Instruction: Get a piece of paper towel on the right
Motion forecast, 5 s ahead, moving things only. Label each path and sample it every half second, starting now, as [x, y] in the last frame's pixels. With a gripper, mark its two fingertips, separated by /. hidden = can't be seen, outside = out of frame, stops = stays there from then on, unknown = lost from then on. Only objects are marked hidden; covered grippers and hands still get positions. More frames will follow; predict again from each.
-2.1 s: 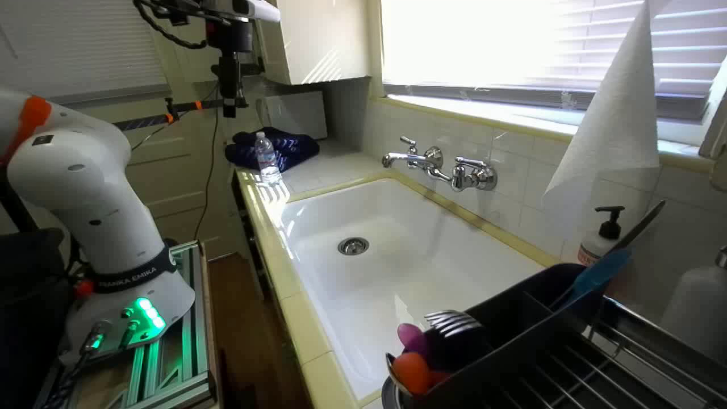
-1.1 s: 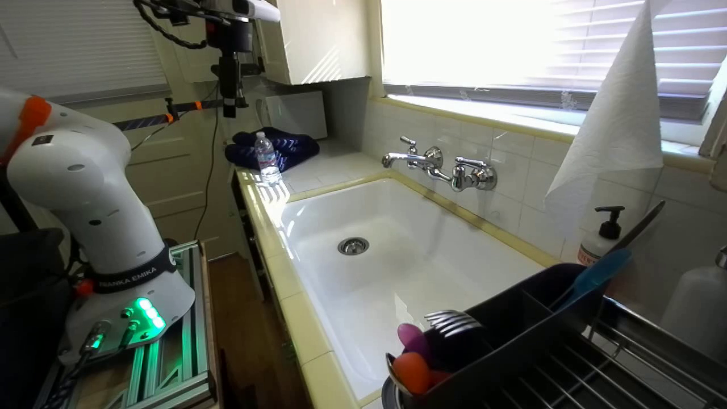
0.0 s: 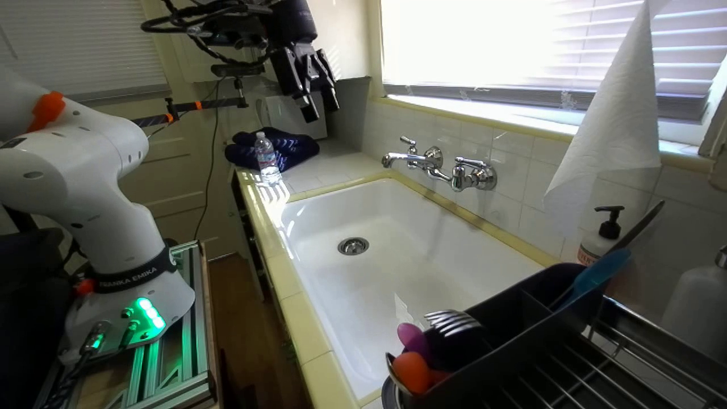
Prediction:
gripper: [315, 122]/[333, 113] [315, 123]/[337, 114] [370, 106]/[394, 92] [420, 111]/[440, 92] [426, 103]/[446, 86] [501, 70]/[505, 65] [573, 35]/[551, 56] [622, 39]/[581, 68] [666, 19]/[608, 55] [684, 32]/[624, 54] [683, 57]/[641, 62]

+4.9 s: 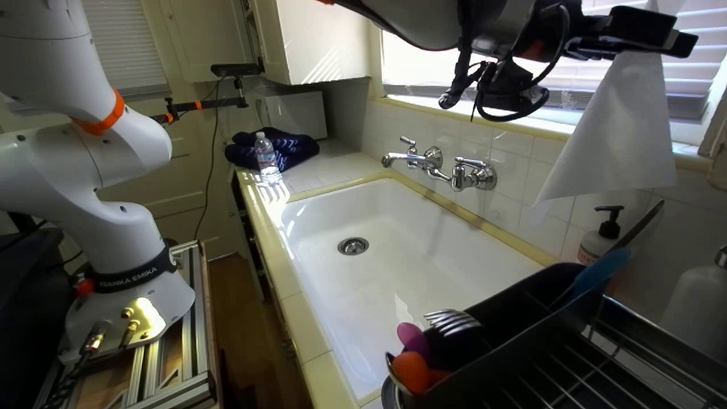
white paper towel sheet: [622, 111] [617, 101] [635, 103] [634, 126] [626, 147] [596, 134] [568, 123] [531, 113] [493, 107] [451, 112] [421, 119]
gripper: [688, 49]/[635, 58] [665, 67]/[648, 67] [654, 85]/[654, 85] [650, 120]/[649, 119] [636, 149]/[636, 148] [604, 135]/[604, 134] [574, 125]/[575, 124] [536, 115]/[536, 114] [503, 107]/[503, 107] [462, 113]/[462, 113] [433, 121]/[433, 121]

